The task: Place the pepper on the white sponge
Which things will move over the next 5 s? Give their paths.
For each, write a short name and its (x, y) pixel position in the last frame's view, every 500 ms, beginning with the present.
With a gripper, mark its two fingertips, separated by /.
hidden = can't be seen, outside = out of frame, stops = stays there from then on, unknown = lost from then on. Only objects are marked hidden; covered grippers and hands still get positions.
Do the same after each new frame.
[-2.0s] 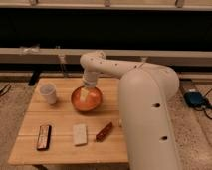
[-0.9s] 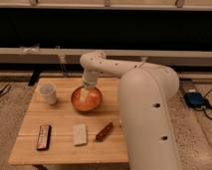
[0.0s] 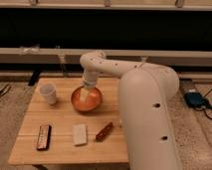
dark red pepper: (104, 132) (104, 132) (104, 132) (104, 132) (104, 132) (104, 132) (104, 131) (105, 128) (101, 120) (90, 113) (71, 111)
robot's right gripper: (91, 90)/(83, 104) (91, 90)/(83, 104) (93, 91)/(84, 106) (101, 102)/(93, 119) (103, 111)/(98, 131) (106, 118)/(104, 139) (108, 121)/(107, 141) (107, 125)/(106, 136) (104, 123)/(104, 125) (93, 115)/(92, 117) (75, 113)/(75, 115)

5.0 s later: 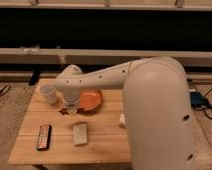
dark red pepper: (71, 111) (56, 118) (53, 120) (49, 123) (46, 125) (57, 128) (67, 131) (74, 133) (77, 131) stops
robot's right gripper: (75, 113)/(75, 115) (60, 120)/(60, 122) (52, 124)/(53, 126) (50, 127)/(51, 129) (50, 127)/(51, 129) (51, 127)/(52, 129) (67, 132)/(68, 134) (78, 136)/(78, 138) (78, 133)/(79, 135) stops

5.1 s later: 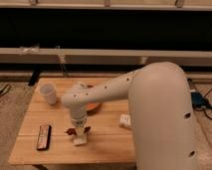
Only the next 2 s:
dark red pepper: (78, 131) (79, 132) (79, 135) (79, 138) (79, 140)
robot's right gripper: (80, 132)/(81, 135) (79, 127)/(82, 142) (79, 124)/(83, 144) stops

